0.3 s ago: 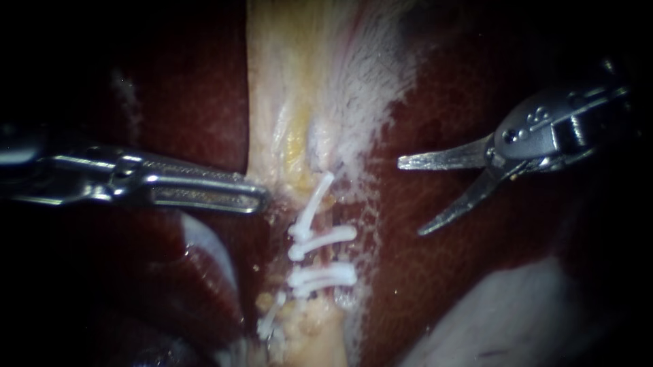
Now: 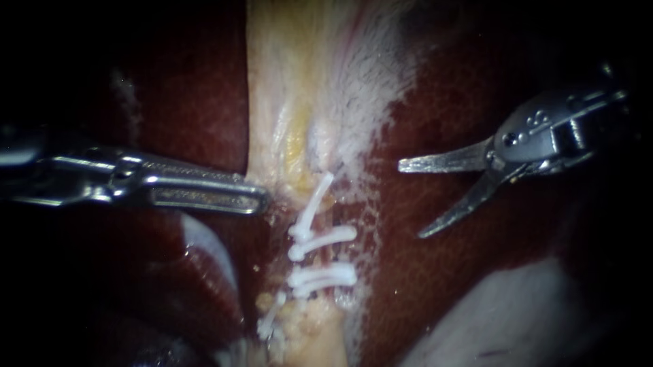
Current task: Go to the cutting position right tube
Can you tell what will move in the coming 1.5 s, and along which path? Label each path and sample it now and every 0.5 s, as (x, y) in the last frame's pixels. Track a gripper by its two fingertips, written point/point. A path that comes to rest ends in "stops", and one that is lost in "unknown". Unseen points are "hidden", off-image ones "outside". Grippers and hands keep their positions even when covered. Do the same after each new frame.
pale yellow gallbladder: (298, 100) (286, 110) (276, 117) (273, 118)
pink tube with white clips: (324, 245) (318, 245) (310, 249) (308, 252)
left gripper: (266, 195)/(262, 208) (234, 171)/(229, 185) (215, 164)/(210, 178) (210, 165)/(205, 180)
right gripper: (399, 165)/(419, 236) (381, 202)/(395, 263) (349, 225)/(359, 280) (323, 247)/(327, 281)

